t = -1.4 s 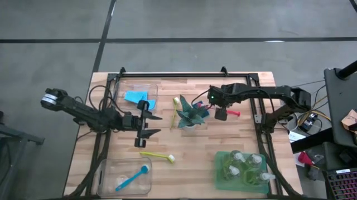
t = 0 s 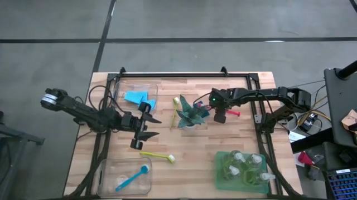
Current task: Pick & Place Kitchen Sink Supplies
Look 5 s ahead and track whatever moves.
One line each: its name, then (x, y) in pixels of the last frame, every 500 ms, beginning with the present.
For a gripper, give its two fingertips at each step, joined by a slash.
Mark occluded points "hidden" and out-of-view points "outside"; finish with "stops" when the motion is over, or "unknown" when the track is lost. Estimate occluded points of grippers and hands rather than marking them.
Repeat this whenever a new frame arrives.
pink dish brush: (219, 109) (215, 101) (211, 93) (200, 85) (185, 94) (176, 110) (172, 112) (169, 114) (173, 119) (187, 128) (185, 133)
robot's left gripper: (161, 123)/(159, 133) (161, 123)/(159, 133) (162, 123)/(160, 133) (163, 120)/(162, 130) (164, 113)/(165, 122) (168, 114)/(169, 124) (178, 117)/(179, 127) (176, 117)/(177, 125) (177, 121)/(177, 123) (174, 127)/(174, 129) (167, 127)/(167, 127)
robot's right gripper: (216, 111)/(217, 107) (215, 107)/(215, 107) (212, 98)/(212, 98) (204, 80)/(204, 79) (188, 98)/(188, 97) (179, 115)/(179, 114) (174, 118)/(174, 117) (173, 118)/(173, 117) (171, 122)/(171, 121) (182, 137)/(179, 130) (184, 147)/(180, 140)

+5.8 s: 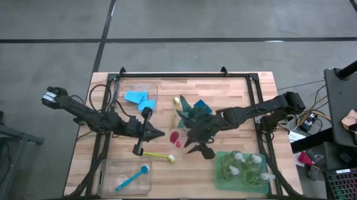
pink dish brush: (177, 138) (171, 142) (170, 144) (170, 144) (169, 145) (168, 146) (166, 147) (160, 146) (156, 140) (151, 131) (150, 126)
robot's left gripper: (165, 134)/(165, 134) (164, 134)/(163, 137) (163, 137)/(158, 150) (163, 137)/(157, 150) (162, 137)/(157, 150) (162, 137)/(157, 150) (162, 137)/(157, 150) (162, 137)/(157, 150) (162, 137)/(157, 150) (163, 126)/(163, 137) (157, 119)/(158, 128)
robot's right gripper: (187, 153)/(184, 147) (188, 160)/(186, 155) (187, 164)/(184, 154) (178, 150)/(178, 140) (172, 148)/(172, 138) (169, 148)/(169, 139) (168, 147)/(168, 140) (167, 144)/(167, 143) (164, 147)/(164, 147) (170, 155)/(169, 155) (172, 162)/(172, 161)

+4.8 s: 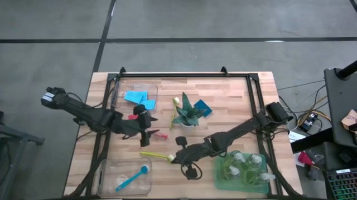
pink dish brush: (148, 126) (150, 126) (150, 127) (145, 130) (139, 134) (133, 145) (128, 164) (124, 172) (125, 176) stops
robot's left gripper: (158, 120)/(159, 129) (156, 121)/(157, 130) (155, 127)/(154, 135) (155, 132)/(155, 135) (154, 129)/(154, 132) (145, 147)/(146, 150) (142, 165)/(143, 169) (137, 170)/(138, 174) (134, 170)/(136, 176) (150, 151)/(152, 159) (154, 125)/(159, 133)
robot's right gripper: (171, 161)/(171, 161) (173, 162)/(173, 162) (173, 162)/(173, 162) (173, 162)/(173, 162) (174, 162)/(174, 162) (179, 160)/(179, 160) (179, 160)/(179, 160) (179, 160)/(179, 160) (178, 161)/(178, 160) (175, 161)/(174, 160) (172, 160)/(172, 151)

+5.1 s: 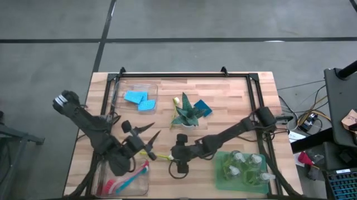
pink dish brush: (126, 178) (126, 178) (126, 179) (127, 182) (129, 185) stops
yellow brush with white bristles: (158, 156) (158, 156) (158, 156) (158, 158) (158, 156) (159, 149) (161, 146) (162, 146) (162, 146) (160, 147) (149, 162)
blue dish brush: (133, 179) (133, 179) (133, 179) (133, 183) (132, 189) stops
robot's left gripper: (154, 123)/(160, 130) (157, 123)/(162, 130) (157, 123)/(162, 130) (157, 123)/(162, 130) (157, 123)/(162, 130) (156, 125)/(162, 132) (164, 142)/(166, 150) (161, 144)/(163, 152) (160, 145)/(161, 148) (160, 149)/(160, 149) (148, 152)/(148, 153)
robot's right gripper: (171, 160)/(171, 150) (170, 161)/(171, 152) (170, 161)/(170, 153) (170, 155)/(170, 154) (170, 152)/(170, 151) (169, 145)/(169, 144) (173, 142)/(173, 141) (175, 142)/(175, 141) (174, 142)/(174, 141) (174, 144)/(174, 142) (177, 150)/(177, 142)

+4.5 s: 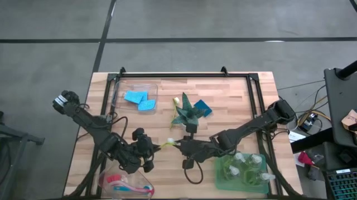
pink dish brush: (129, 185) (129, 185) (129, 185) (130, 184) (134, 181) (138, 176) (136, 173) stops
yellow brush with white bristles: (160, 147) (149, 162) (138, 176) (130, 187) (134, 180) (136, 172) (133, 170) (131, 172) stops
clear plastic container: (126, 183) (126, 183) (126, 183) (127, 182) (131, 181) (135, 176) (134, 173) stops
blue dish brush: (132, 189) (133, 189) (133, 189) (134, 188) (138, 186) (142, 179) (142, 175) stops
robot's left gripper: (160, 149)/(160, 149) (148, 152)/(148, 153) (127, 176)/(127, 176) (127, 185)/(127, 186) (133, 179)/(133, 179) (136, 168)/(136, 168) (128, 167)/(128, 168) (132, 171)/(133, 174) (129, 170)/(133, 177) (148, 135)/(152, 141) (157, 120)/(163, 125)
robot's right gripper: (174, 144)/(174, 142) (177, 150)/(177, 142) (178, 151)/(178, 142) (178, 148)/(178, 139) (178, 148)/(178, 140) (178, 148)/(178, 140) (178, 148)/(178, 140) (178, 148)/(178, 140) (178, 147)/(179, 139) (188, 144)/(189, 135) (209, 132)/(209, 125)

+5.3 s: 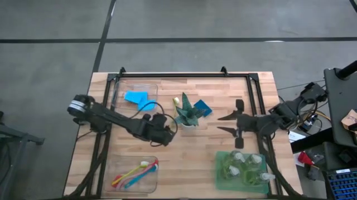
yellow brush with white bristles: (174, 112) (174, 112) (174, 112) (173, 116) (161, 123) (146, 142) (132, 160) (134, 173) (136, 184) stops
robot's left gripper: (162, 121)/(168, 126) (168, 122)/(174, 126) (167, 122)/(172, 125) (169, 125)/(169, 125) (150, 130)/(150, 130) (132, 146)/(132, 147) (111, 169)/(111, 169) (115, 180)/(115, 181) (123, 176)/(124, 178) (134, 158)/(135, 161) (137, 137)/(139, 143)
robot's right gripper: (217, 127)/(217, 120) (220, 125)/(220, 119) (219, 127)/(219, 121) (219, 127)/(219, 122) (219, 126)/(219, 123) (219, 126)/(219, 123) (219, 126)/(219, 123) (219, 125)/(219, 123) (219, 125)/(219, 123) (217, 126)/(217, 123) (213, 109)/(216, 102)

